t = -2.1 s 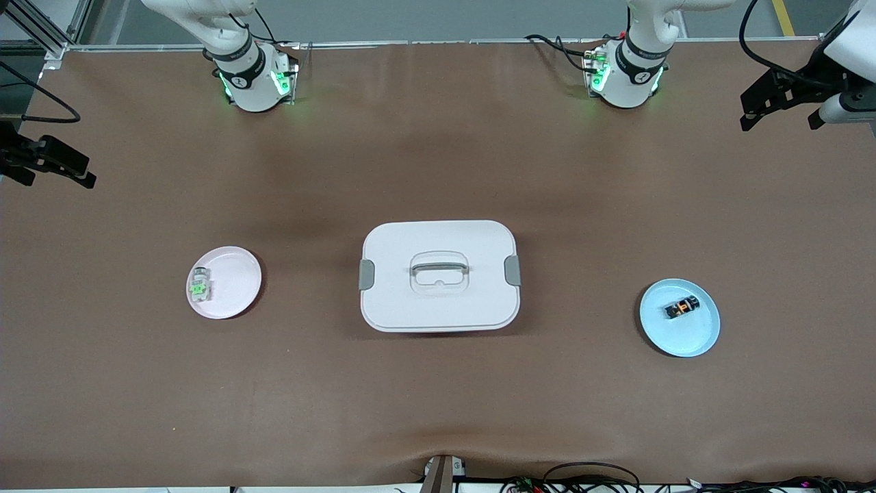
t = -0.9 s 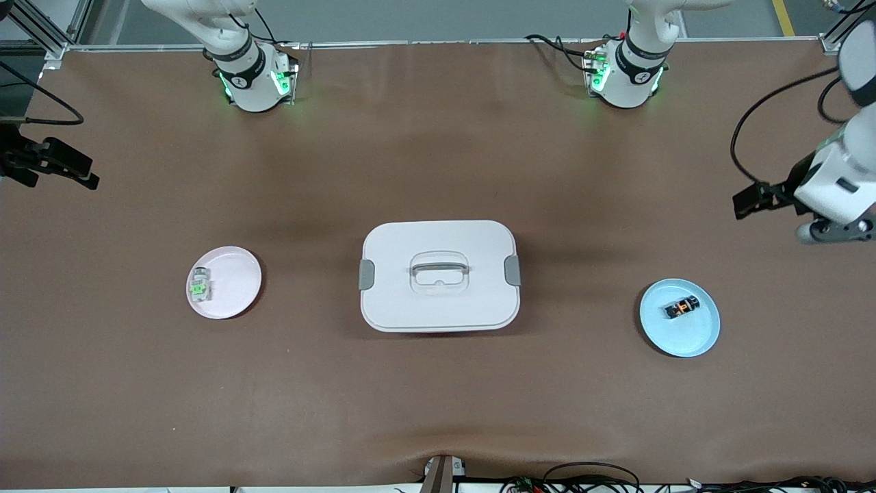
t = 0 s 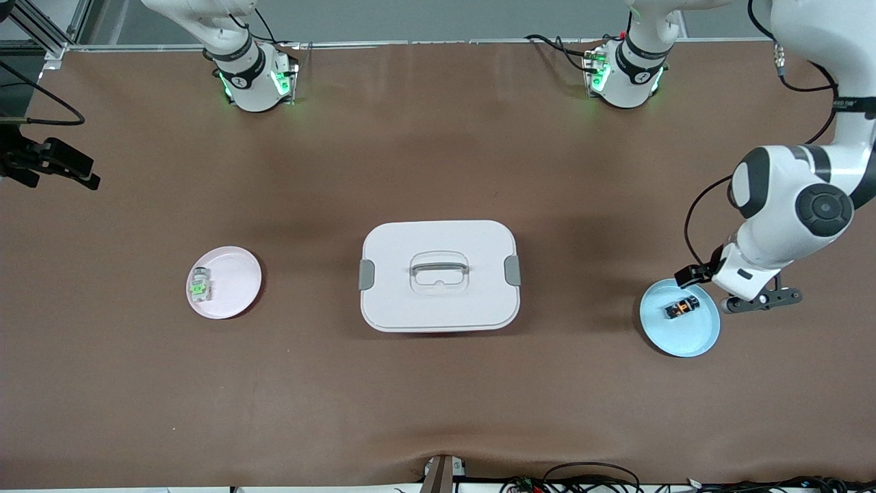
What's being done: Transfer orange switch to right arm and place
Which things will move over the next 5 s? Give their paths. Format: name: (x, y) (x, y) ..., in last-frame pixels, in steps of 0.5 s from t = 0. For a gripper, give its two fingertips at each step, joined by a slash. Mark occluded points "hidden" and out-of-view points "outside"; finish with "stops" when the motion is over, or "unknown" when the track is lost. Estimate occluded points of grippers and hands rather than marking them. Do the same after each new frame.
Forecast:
orange and black switch: (682, 307) (682, 307) (682, 307) (682, 307) (682, 307) (680, 310) (675, 313) (651, 297) (600, 263) (539, 223) (463, 193)
robot's left gripper: (683, 285)/(724, 278) (666, 302)/(704, 296) (668, 307)/(704, 299) (665, 308)/(699, 301) (667, 309)/(700, 302) (669, 313)/(695, 306) (667, 320)/(695, 312) (643, 301)/(673, 294) (585, 266)/(617, 258) (519, 226)/(550, 215) (447, 197)/(473, 176)
robot's right gripper: (39, 182)/(95, 185) (39, 182)/(96, 185) (39, 182)/(96, 185) (40, 183)/(96, 185) (43, 184)/(99, 186) (44, 183)/(100, 185) (45, 183)/(101, 185) (87, 180)/(141, 179) (189, 164)/(234, 165) (271, 171)/(309, 170) (345, 171)/(375, 169)

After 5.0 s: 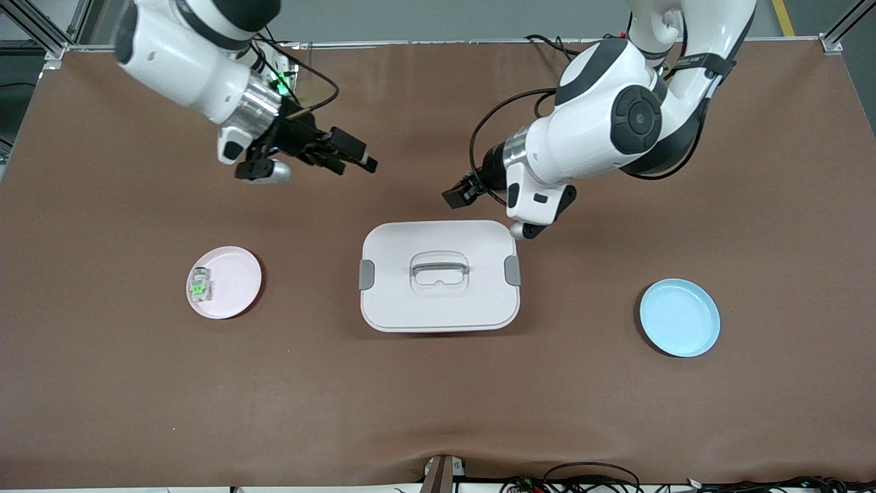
orange and black switch: (463, 193) (432, 185) (422, 180) (419, 175) (418, 173) (417, 170) (416, 169) (400, 173) (382, 177) (310, 194) (247, 215)
robot's left gripper: (447, 197)/(473, 176) (420, 191)/(442, 166) (414, 188)/(436, 163) (408, 184)/(431, 159) (408, 184)/(431, 159) (407, 184)/(430, 159) (403, 186)/(431, 153) (414, 194)/(443, 158) (471, 228)/(498, 192) (566, 257)/(602, 229) (653, 268)/(699, 251)
robot's right gripper: (345, 171)/(375, 169) (391, 156)/(418, 157) (398, 170)/(424, 174) (408, 173)/(432, 181) (411, 174)/(435, 180) (423, 178)/(433, 181) (423, 178)/(434, 181) (423, 177)/(434, 180) (386, 173)/(401, 174) (303, 188)/(320, 181) (232, 214)/(248, 201)

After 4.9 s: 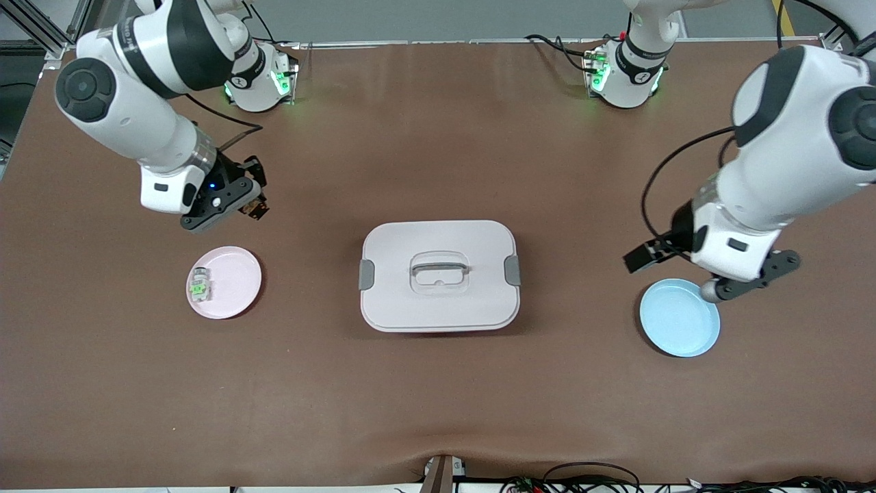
orange and black switch: (253, 208) (230, 232) (212, 254) (218, 268) (222, 275) (226, 277) stops
robot's left gripper: (630, 267)/(674, 247) (680, 257)/(733, 244) (715, 219)/(778, 214) (732, 182)/(795, 182) (733, 164)/(796, 164) (729, 160)/(791, 160) (727, 160)/(789, 160) stops
robot's right gripper: (246, 209)/(262, 198) (204, 235)/(217, 220) (205, 265)/(212, 249) (210, 285)/(215, 269) (215, 286)/(219, 271) (223, 285)/(227, 270) (228, 284)/(232, 269) (230, 285)/(234, 271) (228, 288)/(235, 268) (215, 294)/(230, 261) (190, 279)/(225, 261)

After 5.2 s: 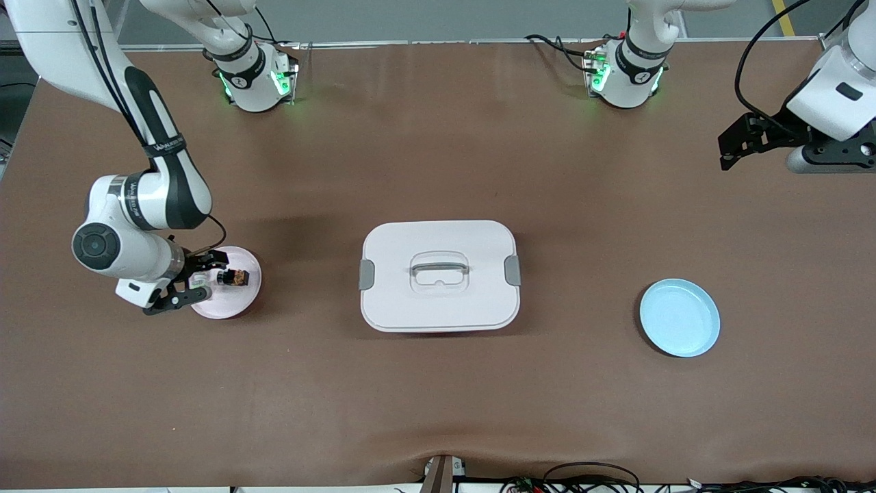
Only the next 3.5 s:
robot's left gripper: (725, 166)/(786, 166) (726, 167)/(787, 167) (728, 167)/(788, 167) (732, 167)/(792, 167) (740, 165)/(801, 165) (736, 152)/(796, 153) stops
robot's right gripper: (183, 277)/(220, 266) (170, 281)/(209, 281) (146, 277)/(188, 278) (97, 227)/(147, 227) (58, 162)/(114, 163) (28, 165)/(88, 166) (45, 180)/(102, 181) (42, 179)/(99, 179)

